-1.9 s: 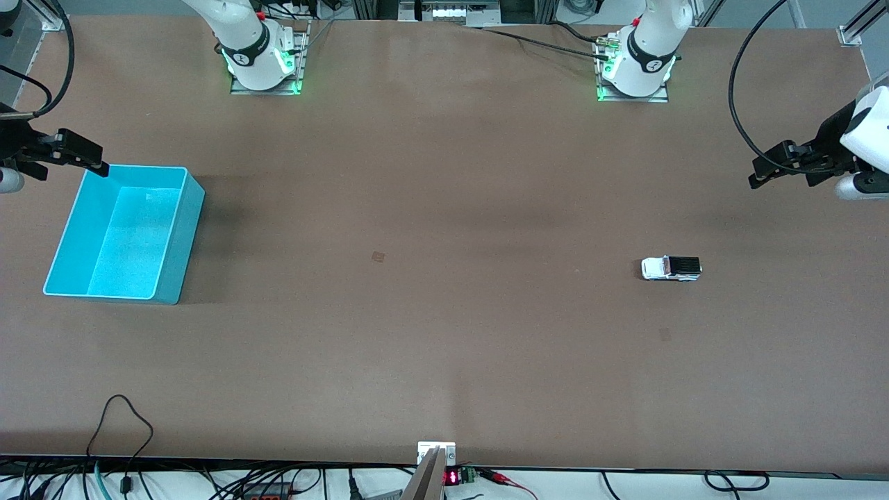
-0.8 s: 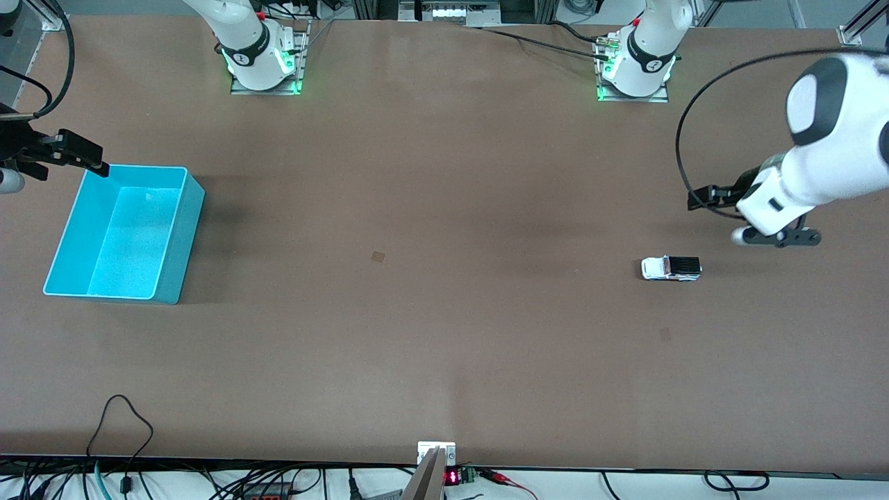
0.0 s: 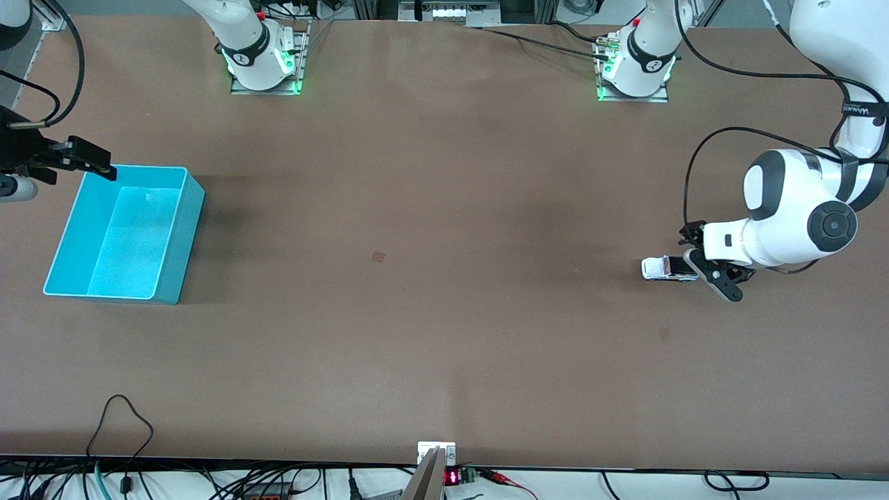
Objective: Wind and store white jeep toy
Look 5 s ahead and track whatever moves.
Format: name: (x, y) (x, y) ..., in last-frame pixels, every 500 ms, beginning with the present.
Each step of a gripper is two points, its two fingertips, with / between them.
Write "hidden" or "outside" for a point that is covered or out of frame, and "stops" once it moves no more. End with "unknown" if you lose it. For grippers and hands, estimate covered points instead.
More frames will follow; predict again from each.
robot's left gripper: (681, 241)/(710, 269) (684, 246)/(697, 282) (682, 247)/(688, 283) (677, 249)/(682, 285) (676, 249)/(681, 284) (676, 252)/(679, 282) (676, 256)/(678, 279) (676, 258)/(678, 277) (676, 258)/(678, 277) (678, 259)/(679, 277) (686, 259)/(688, 277)
robot's right gripper: (58, 179)/(112, 176) (69, 188)/(122, 184) (79, 192)/(130, 189) (85, 194)/(135, 191) stops

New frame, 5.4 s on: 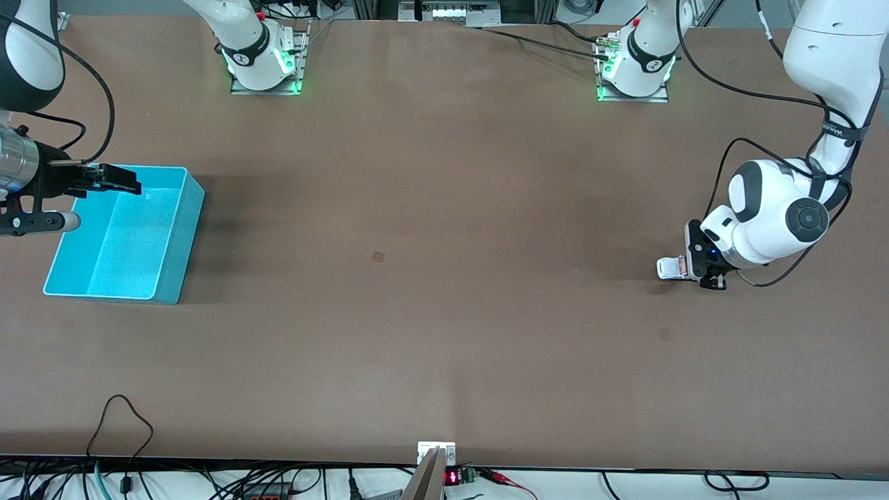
white toy jeep: (686, 268) (704, 269) (718, 269) (733, 269) (739, 269) (731, 269) (699, 269) (646, 270) (586, 271) (522, 271) (457, 271)
robot's left gripper: (692, 259)/(694, 277) (709, 260)/(711, 279) (723, 260)/(725, 279) (739, 261)/(742, 279) (744, 261)/(747, 279) (742, 245)/(745, 281) (759, 245)/(764, 283) (754, 247)/(758, 286) (748, 250)/(750, 289) (731, 248)/(730, 287) (708, 247)/(702, 285)

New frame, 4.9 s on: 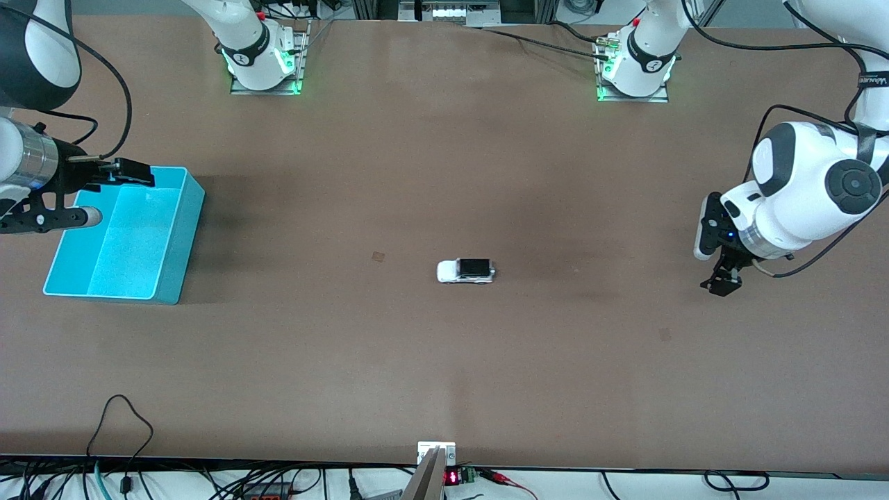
white toy jeep: (465, 271) (407, 271) (378, 271) (361, 271) (361, 271) (361, 271) (361, 271) (361, 271) (358, 274) (333, 276) (247, 270)
robot's left gripper: (711, 247)/(705, 285) (703, 246)/(696, 283) (703, 246)/(696, 283) (700, 245)/(699, 284) (690, 246)/(711, 284) (696, 252)/(734, 278) (705, 250)/(750, 259) (741, 235)/(790, 236) (760, 209)/(813, 208) (762, 205)/(815, 204) (766, 204)/(820, 203)
robot's right gripper: (101, 186)/(150, 181) (101, 186)/(150, 181) (127, 191)/(173, 182) (181, 205)/(222, 187) (265, 223)/(292, 191) (329, 251)/(342, 215) (354, 273)/(361, 238) (360, 287)/(366, 252) (366, 284)/(370, 260) (346, 290)/(351, 270) (237, 276)/(253, 258)

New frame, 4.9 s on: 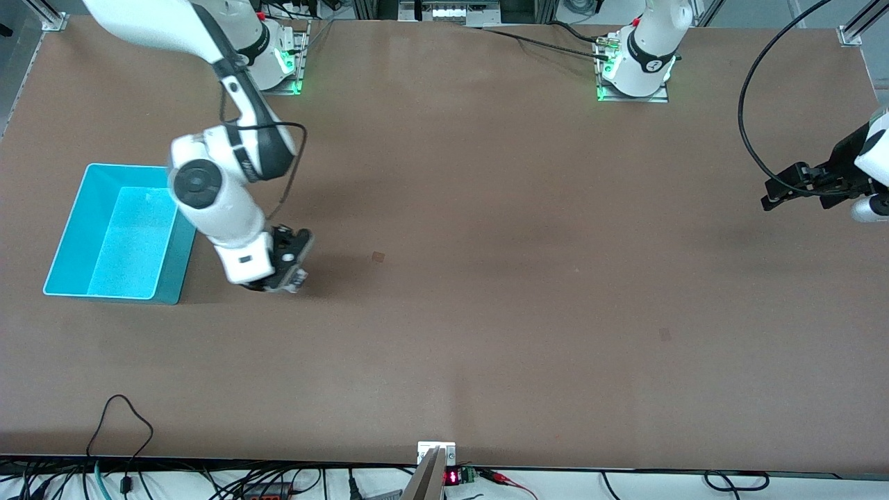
white toy jeep: (278, 275) (171, 258) (138, 241) (129, 229) (138, 223) stops
robot's left gripper: (766, 205)/(819, 204) (755, 197)/(808, 196) (755, 191)/(809, 191) (756, 185)/(810, 185) (753, 184)/(806, 183) (751, 173)/(804, 173) stops
robot's right gripper: (274, 283)/(287, 264) (163, 261)/(185, 248) (106, 241)/(130, 235) (123, 233)/(145, 229) (127, 227)/(149, 226) (132, 225)/(152, 225) (123, 225)/(156, 224) (99, 227)/(140, 224) (64, 212)/(114, 201) (86, 188)/(138, 183) (74, 171)/(129, 166)

